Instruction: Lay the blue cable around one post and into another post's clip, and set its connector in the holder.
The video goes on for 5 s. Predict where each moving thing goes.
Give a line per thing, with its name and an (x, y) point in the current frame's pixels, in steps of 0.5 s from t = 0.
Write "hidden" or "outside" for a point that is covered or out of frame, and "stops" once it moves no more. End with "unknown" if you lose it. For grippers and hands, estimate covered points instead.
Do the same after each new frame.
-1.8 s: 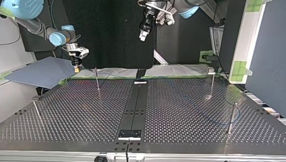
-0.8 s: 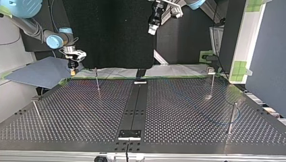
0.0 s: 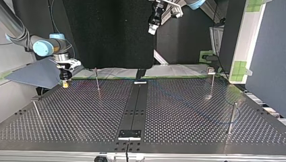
blue cable: (176, 95) (173, 96) (171, 96) (170, 97) (168, 96) (166, 96) (165, 95) stops
robot's right gripper: (67, 84) (62, 90) (57, 92) (52, 91) (48, 92) (43, 92) (39, 92) (38, 91) (34, 91) stops

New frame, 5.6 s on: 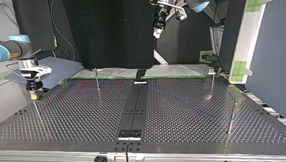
robot's right gripper: (37, 94) (37, 95) (35, 95) (37, 95) (37, 96) (37, 96) (36, 96) (37, 96) (37, 96) (36, 96) (31, 95)

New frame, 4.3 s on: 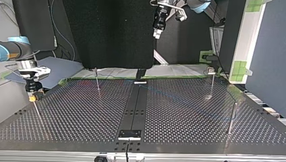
robot's left gripper: (156, 37) (156, 37) (156, 37) (156, 37) (156, 37) (164, 41) (165, 42) (167, 43) (169, 44) (172, 44) (176, 45)
robot's right gripper: (36, 96) (33, 96) (27, 94) (21, 89) (39, 83) (60, 77) (76, 76) (97, 71) (113, 65) (126, 57) (123, 58)

